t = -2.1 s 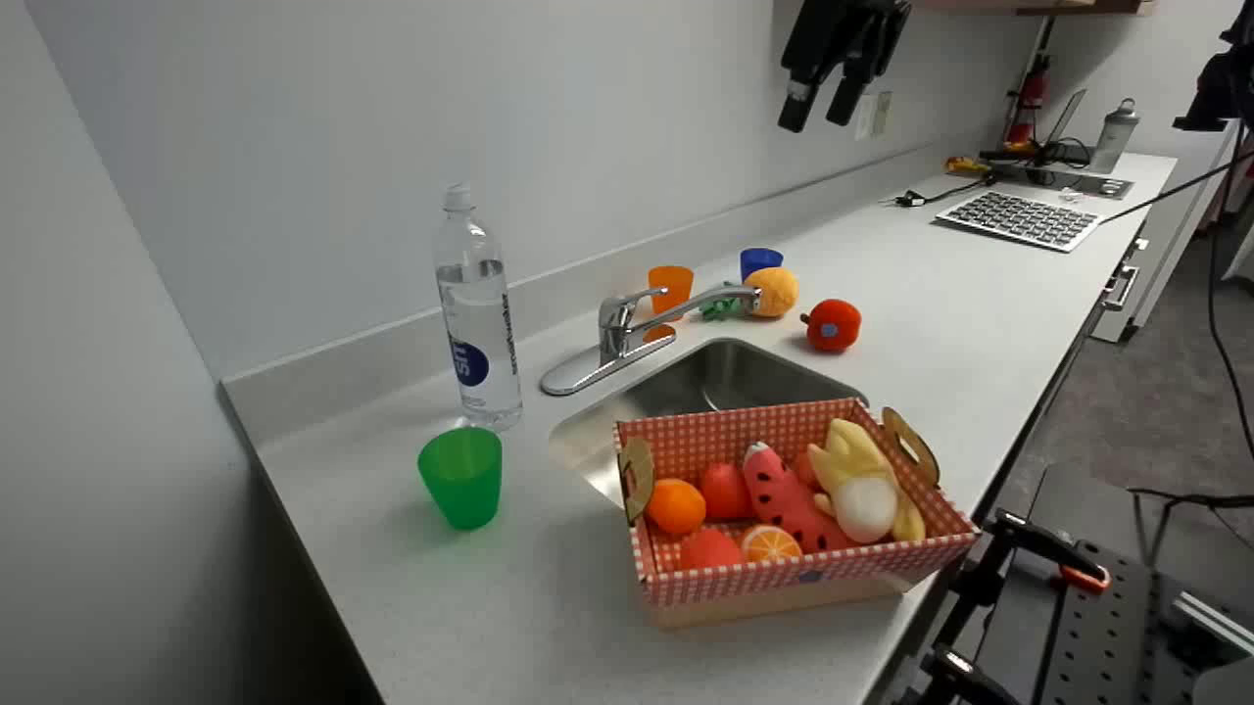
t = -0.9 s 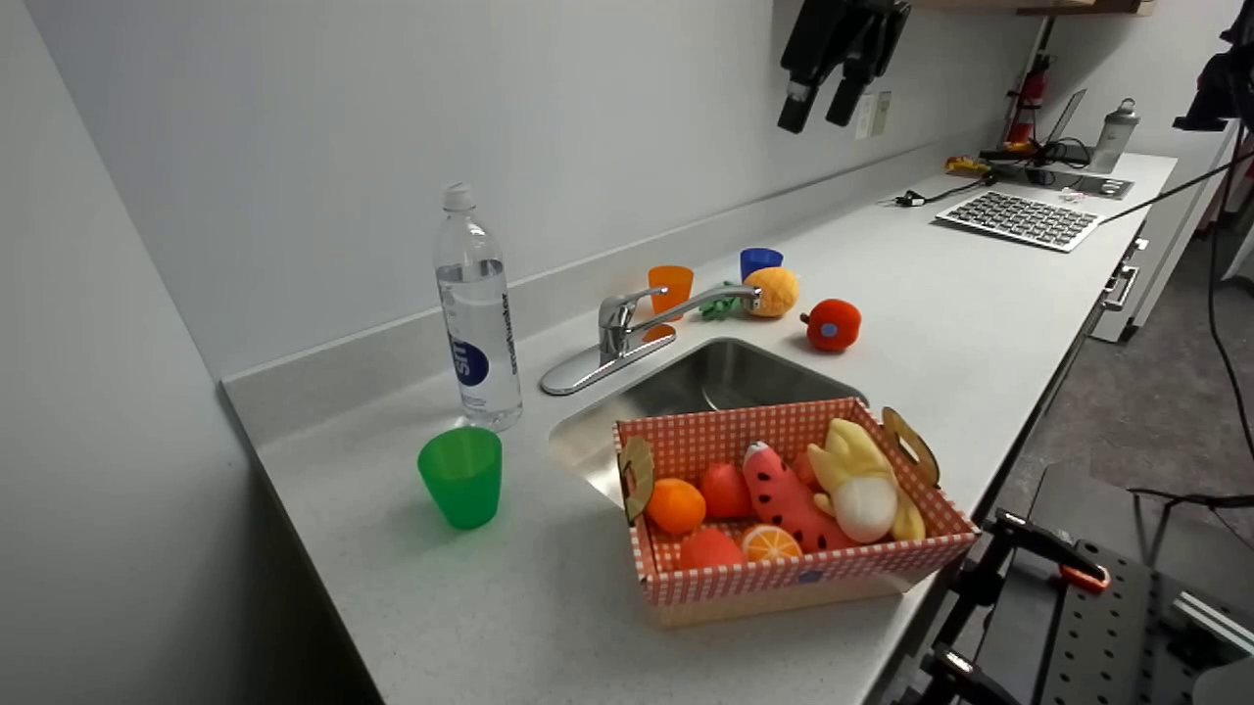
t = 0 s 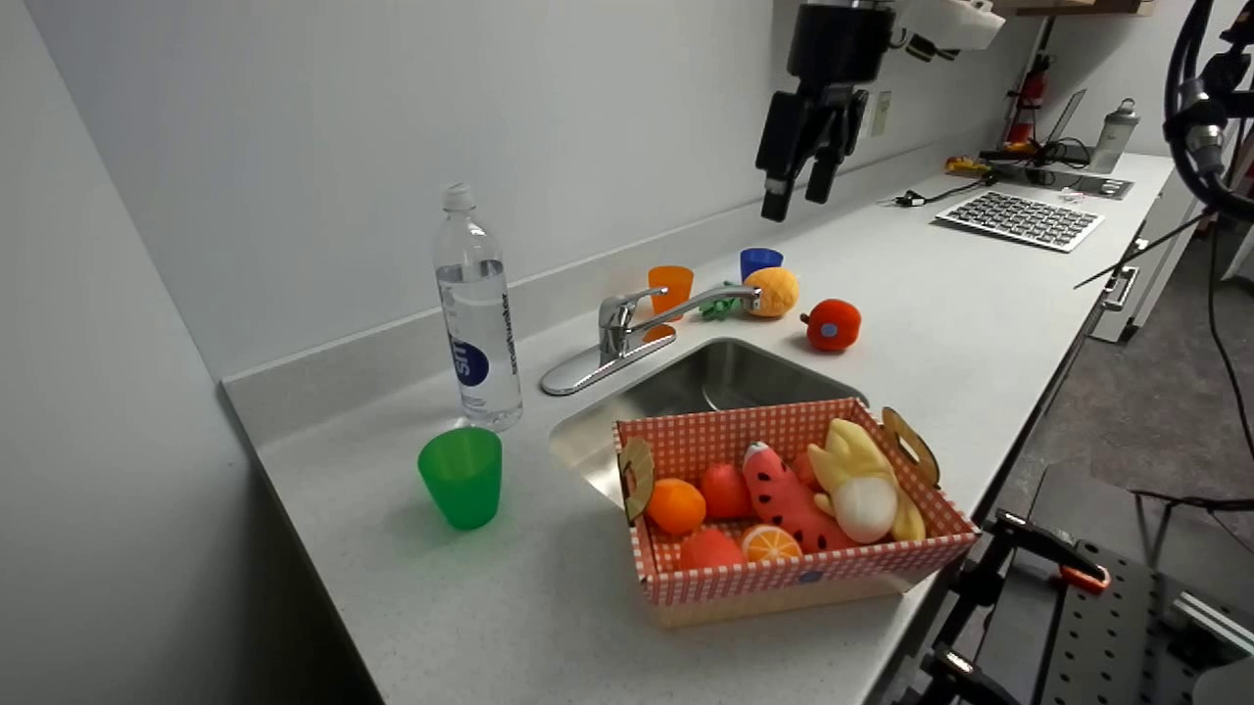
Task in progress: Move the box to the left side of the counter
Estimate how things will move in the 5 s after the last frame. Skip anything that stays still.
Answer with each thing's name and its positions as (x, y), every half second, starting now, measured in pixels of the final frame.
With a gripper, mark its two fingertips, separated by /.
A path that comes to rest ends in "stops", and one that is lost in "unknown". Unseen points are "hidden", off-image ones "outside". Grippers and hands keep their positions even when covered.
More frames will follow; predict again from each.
red checkered box of toy fruit: (786, 513) (786, 513) (786, 513) (786, 513) (786, 513) (786, 513) (786, 513) (786, 513) (771, 510) (731, 505) (686, 500)
gripper: (815, 200)/(776, 218) (808, 244)/(792, 272) (804, 301)/(804, 341) (769, 323)/(769, 369) (754, 326)/(753, 372) (754, 327)/(753, 373) (735, 359)/(742, 408) (674, 397)/(683, 448) (628, 438)/(631, 460) (596, 443)/(597, 450) (563, 439)/(563, 447)

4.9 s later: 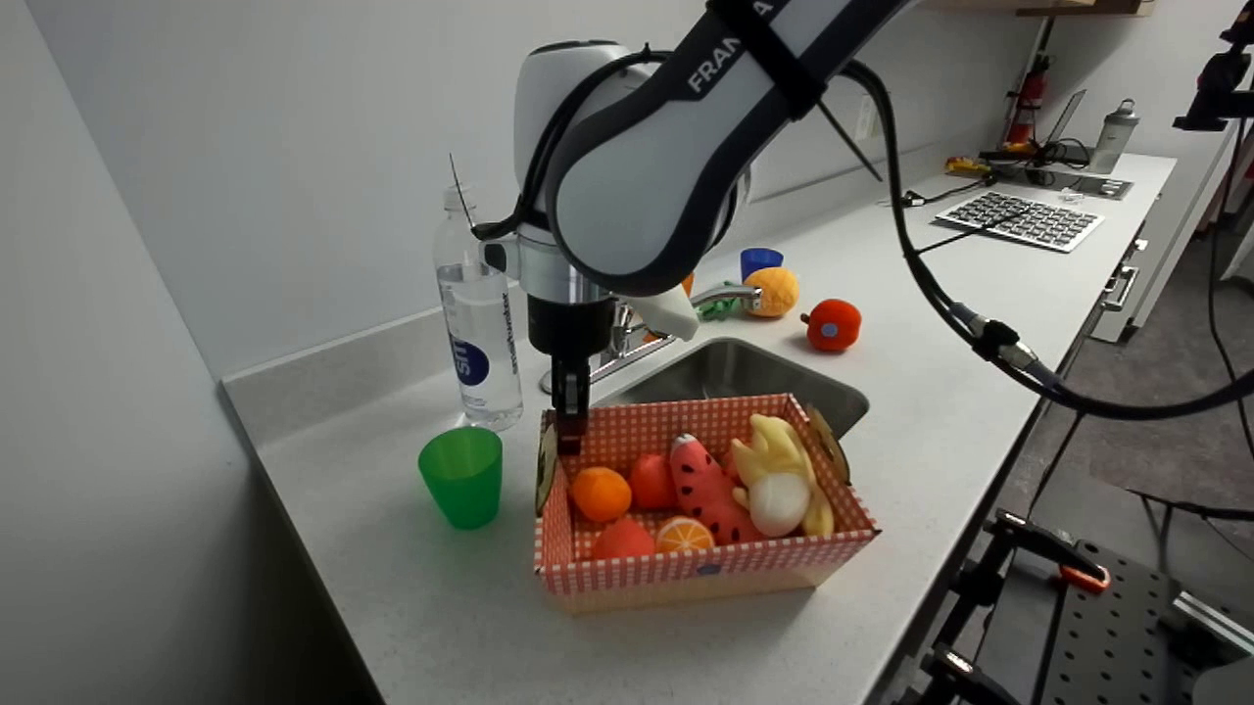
red checkered box of toy fruit: (696, 503) (659, 492) (641, 505) (598, 543) (566, 567) (556, 576) (555, 579) stops
green plastic cup: (462, 478) (462, 478) (462, 478) (446, 478) (436, 478) stops
gripper: (570, 441)/(570, 449) (547, 429)/(546, 436) (550, 431)/(547, 438) (536, 445)/(530, 452) (532, 454)/(524, 461) (532, 457)/(523, 463) (550, 480)/(530, 498) (564, 464)/(522, 517) (564, 456)/(521, 516) (562, 454)/(518, 513) (546, 435)/(500, 492)

